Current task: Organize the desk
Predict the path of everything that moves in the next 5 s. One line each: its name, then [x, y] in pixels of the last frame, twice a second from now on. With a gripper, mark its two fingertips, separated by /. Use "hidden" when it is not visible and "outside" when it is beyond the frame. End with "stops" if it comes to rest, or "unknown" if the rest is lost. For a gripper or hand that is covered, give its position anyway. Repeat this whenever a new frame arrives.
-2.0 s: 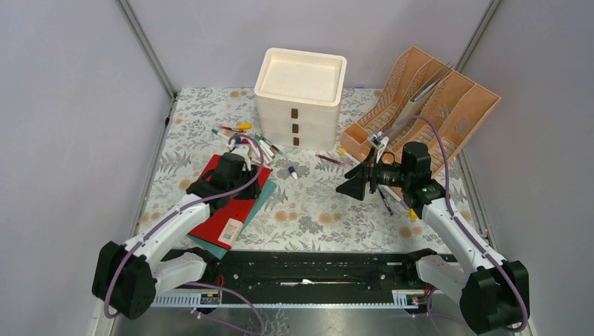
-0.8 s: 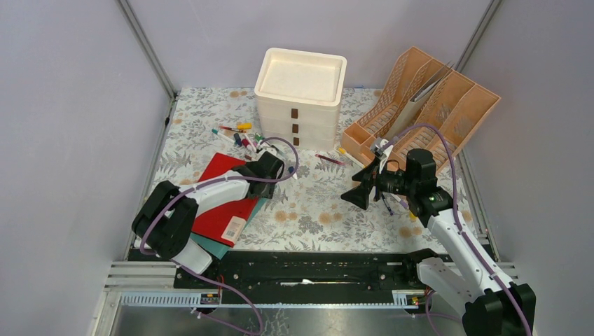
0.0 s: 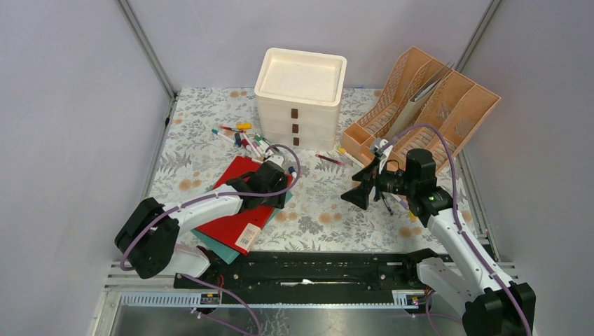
red binder: [242, 203] [242, 203] [242, 203] [241, 203] [240, 202] [240, 202] [240, 202] [243, 201] [251, 199] [256, 197] [257, 196]
robot's left gripper: [269, 198]/[284, 201] [259, 197]/[283, 200] [251, 200]/[276, 201] [244, 198]/[267, 197] [245, 199]/[268, 197] [249, 201]/[271, 201] [252, 201]/[273, 201] [254, 202]/[274, 202] [261, 194]/[284, 197] [271, 197]/[298, 204] [264, 198]/[289, 201]
robot's right gripper: [341, 195]/[351, 178] [328, 202]/[335, 185] [294, 195]/[306, 186] [285, 180]/[299, 180] [286, 180]/[294, 182] [285, 179]/[292, 181] [283, 180]/[289, 182] [285, 178]/[289, 180] [291, 170]/[294, 171] [297, 170]/[300, 171] [301, 172]/[304, 173]

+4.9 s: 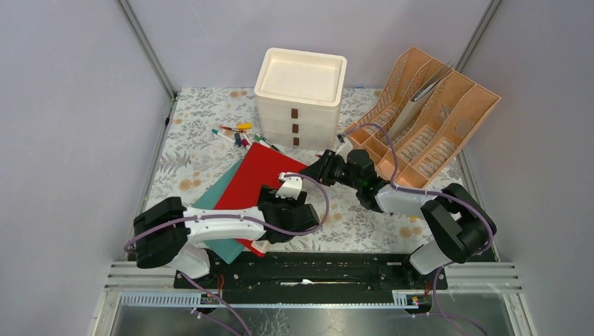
red binder: [258, 196] [250, 194] [247, 191] [270, 187] [290, 196] [304, 195] [313, 170] [322, 158] [327, 157] [326, 154] [326, 152]
robot's left gripper: [264, 198]/[289, 201] [272, 201]/[276, 202] [258, 199]/[262, 200] [267, 201]/[273, 202] [281, 209]/[286, 211] [284, 210]/[289, 214] [284, 166]/[289, 168] [307, 170]/[310, 174] [297, 166]/[299, 170] [297, 159]/[297, 162] [295, 155]/[298, 160]
robot's right gripper: [300, 171]/[304, 172] [297, 170]/[300, 171] [298, 175]/[308, 169] [328, 179]/[335, 156] [343, 183]/[350, 156] [352, 182]/[360, 155] [355, 175]/[364, 153] [351, 178]/[358, 158] [352, 179]/[355, 158] [350, 181]/[351, 164] [351, 177]/[351, 177]

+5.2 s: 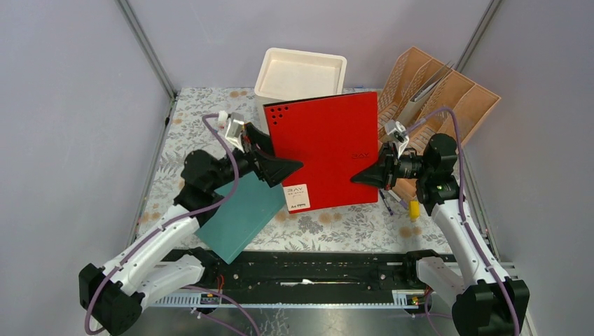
red binder: [326, 151] [325, 155] [324, 158] [319, 155] [312, 149] [314, 140] [354, 112] [376, 87] [394, 76] [393, 77] [395, 82]
robot's left gripper: [296, 144]/[304, 162] [301, 148]/[306, 164] [297, 152]/[301, 164] [296, 157]/[297, 161] [280, 156]/[283, 160] [294, 138]/[297, 140] [334, 100]/[338, 103] [360, 82]/[365, 86] [380, 77]/[384, 80] [379, 76]/[383, 78] [370, 92]/[379, 98]
robot's right gripper: [350, 177]/[350, 177] [351, 180]/[351, 180] [351, 181]/[351, 181] [351, 182]/[351, 182] [359, 167]/[369, 147] [391, 159]/[417, 149] [396, 161]/[422, 154] stops

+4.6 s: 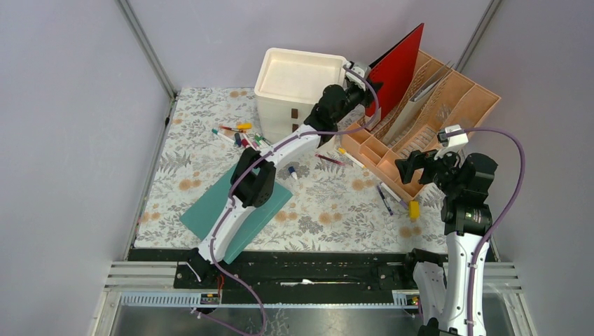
robot's left gripper: [378, 78]/[382, 81] [367, 91]/[382, 101] [329, 79]/[355, 95] [274, 151]/[298, 160] [260, 187]/[283, 188] [252, 200]/[275, 196] [243, 210]/[265, 204] [242, 213]/[264, 207] [246, 213]/[268, 207] [251, 211]/[272, 206] [255, 210]/[276, 206]
robot's right gripper: [397, 160]/[424, 153] [396, 161]/[423, 154] [391, 165]/[417, 156] [380, 176]/[400, 161] [354, 195]/[364, 175] [307, 212]/[314, 191] [281, 204]/[292, 189] [276, 200]/[290, 188] [277, 199]/[290, 191] [283, 194]/[291, 191] [284, 195]/[288, 194]

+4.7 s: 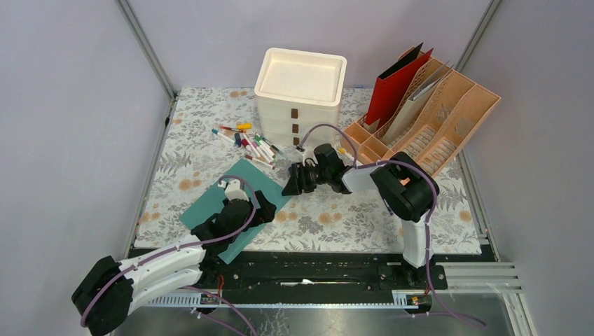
teal folder: [236, 210] [234, 209] [234, 209] [243, 207] [248, 207] [249, 206] [253, 204] [259, 207] [264, 206] [298, 201] [316, 204]
white marker with red cap: [260, 162] [260, 162] [260, 162] [263, 162] [266, 162] [267, 159] [248, 158] [237, 160] stops
robot's left gripper: [253, 211]/[275, 206] [257, 211]/[278, 207] [259, 211]/[279, 209] [260, 207]/[281, 208] [282, 204]/[306, 217] [271, 201]/[294, 213] [271, 202]/[288, 213] [277, 206]/[278, 207] [279, 206]/[281, 207] [289, 202]/[291, 204] [300, 206]/[302, 209]
robot's right gripper: [282, 194]/[289, 192] [284, 196]/[287, 195] [287, 196]/[287, 196] [296, 193]/[296, 193] [303, 192]/[303, 192] [302, 191]/[302, 191] [301, 187]/[301, 187] [302, 187]/[302, 187] [312, 181]/[317, 160] [342, 183]/[347, 154] [352, 186]/[355, 154]

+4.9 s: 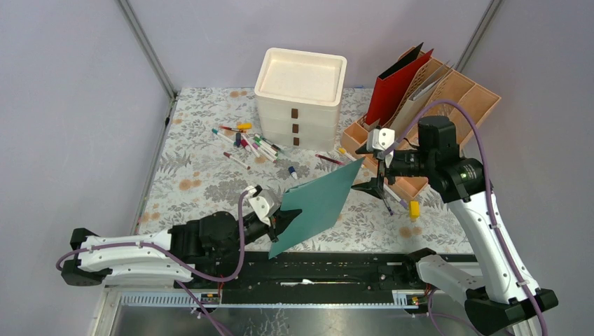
teal folder: [316, 205] [317, 195] [321, 192] [326, 190] [335, 197] [330, 201] [329, 186] [376, 143] [409, 113] [428, 101] [424, 96]
robot's left gripper: [300, 207]/[302, 209] [301, 191]/[302, 193] [300, 181]/[310, 200] [294, 187]/[306, 212] [313, 193]/[317, 210] [315, 202]/[316, 204] [308, 192]/[309, 194] [354, 151]/[355, 154] [391, 120]/[393, 122] [410, 109]/[412, 111] [400, 126]/[402, 128]
robot's right gripper: [351, 185]/[355, 153] [354, 191]/[352, 162] [355, 181]/[355, 181] [361, 180]/[361, 180] [366, 183]/[366, 183] [366, 192]/[367, 165] [391, 121]/[425, 105] [468, 89]/[517, 94] [494, 93]/[543, 108] [496, 96]/[545, 112] [491, 99]/[539, 115]

